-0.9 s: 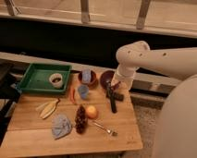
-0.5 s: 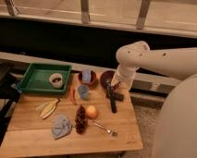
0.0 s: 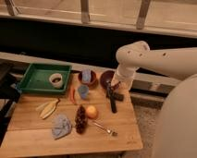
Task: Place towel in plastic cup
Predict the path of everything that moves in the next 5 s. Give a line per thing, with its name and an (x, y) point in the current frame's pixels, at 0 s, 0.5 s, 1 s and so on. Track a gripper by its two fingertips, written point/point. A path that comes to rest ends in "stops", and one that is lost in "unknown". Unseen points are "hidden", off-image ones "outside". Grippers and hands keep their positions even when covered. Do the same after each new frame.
robot's right gripper: (110, 83)/(127, 87) (110, 83)/(127, 87) (110, 83)/(127, 87) (106, 85)/(123, 87) (88, 92)/(105, 91) (74, 99)/(92, 96) (74, 100)/(91, 97) (57, 112)/(75, 107) (50, 119)/(67, 112) (51, 121)/(68, 115) (52, 127)/(69, 121)

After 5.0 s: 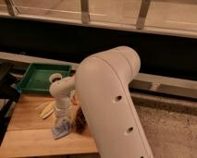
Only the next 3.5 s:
blue-grey towel: (62, 127) (61, 125) (60, 122) (61, 116) (73, 98) (72, 97) (77, 93) (81, 91)
robot's right gripper: (52, 127)/(69, 121) (56, 130)/(64, 127) (59, 126)/(61, 126) (63, 111)/(64, 110) (75, 93)/(76, 93) (74, 93)/(76, 93) (79, 87)/(80, 87) (78, 87)/(89, 86)

